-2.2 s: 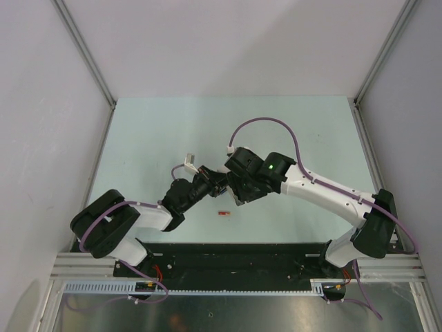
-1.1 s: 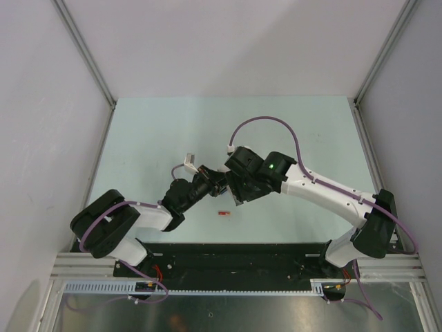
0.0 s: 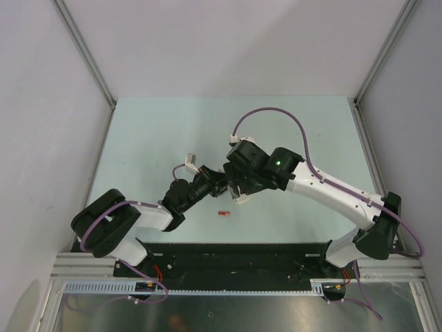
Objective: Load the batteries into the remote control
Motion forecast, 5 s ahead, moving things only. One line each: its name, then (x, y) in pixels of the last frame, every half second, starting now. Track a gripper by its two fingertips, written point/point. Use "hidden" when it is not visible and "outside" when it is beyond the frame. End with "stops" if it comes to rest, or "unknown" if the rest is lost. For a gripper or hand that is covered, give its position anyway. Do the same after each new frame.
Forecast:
robot's right gripper: (234, 192)/(253, 186) (252, 177)/(271, 179) (248, 179)/(259, 185) (245, 188)/(254, 192) (243, 195)/(250, 200) (241, 193)/(246, 197) (240, 192)/(245, 195) (241, 195)/(244, 197) (241, 196)/(244, 198) (241, 197)/(243, 198) (238, 198)/(240, 199)

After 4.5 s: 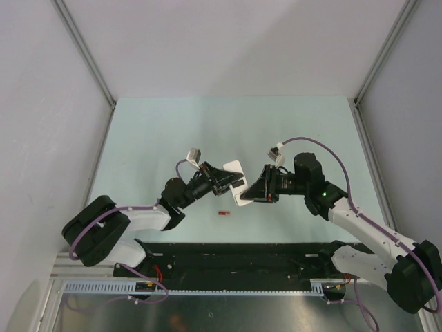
robot's left gripper: (243, 175)/(243, 174) (241, 174)/(241, 173) (242, 176)/(242, 175) (242, 183)/(242, 181) (241, 186)/(241, 184) (241, 190)/(241, 188) (241, 188)/(241, 188) stops

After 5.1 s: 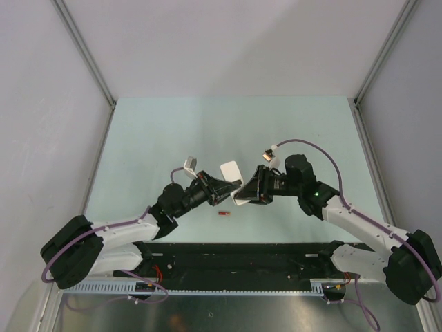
robot's right gripper: (235, 197)/(238, 199) (233, 195)/(236, 197) (233, 194)/(238, 198) (233, 193)/(239, 198) (236, 193)/(244, 199) (242, 194)/(250, 199) (241, 195)/(249, 200) (238, 194)/(246, 199) (236, 192)/(244, 197) (238, 191)/(247, 195) (246, 189)/(261, 190)

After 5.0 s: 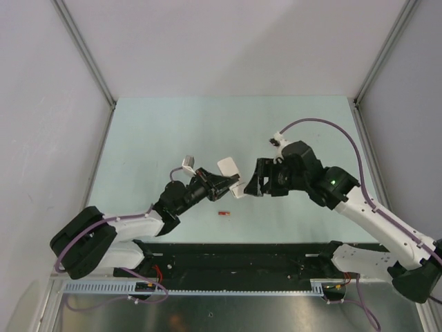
robot's right gripper: (245, 191)/(260, 190) (242, 197)/(261, 192) (238, 196)/(257, 190) (237, 199)/(255, 192) (237, 199)/(253, 194) (238, 199)/(252, 194) stops

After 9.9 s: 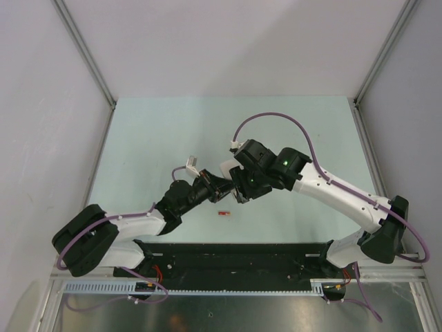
white battery cover: (240, 195) (239, 195) (239, 194) (239, 194) (239, 195) (251, 233) stops
robot's left gripper: (237, 183)/(238, 182) (237, 182)/(237, 181) (237, 182)/(237, 181) (237, 182)/(238, 181) (237, 183)/(238, 181) (239, 186)/(240, 184) (234, 179)/(235, 178) (235, 181)/(236, 180) (237, 180)/(237, 179) (240, 178)/(242, 173) (239, 172)/(239, 168)
robot's right gripper: (240, 200)/(251, 194) (239, 200)/(250, 195) (238, 199)/(249, 194) (238, 198)/(249, 193) (237, 198)/(249, 193) (236, 196)/(250, 190) (244, 182)/(260, 178) (241, 191)/(252, 193) (236, 189)/(240, 190) (235, 188)/(237, 189) (242, 192)/(243, 192)

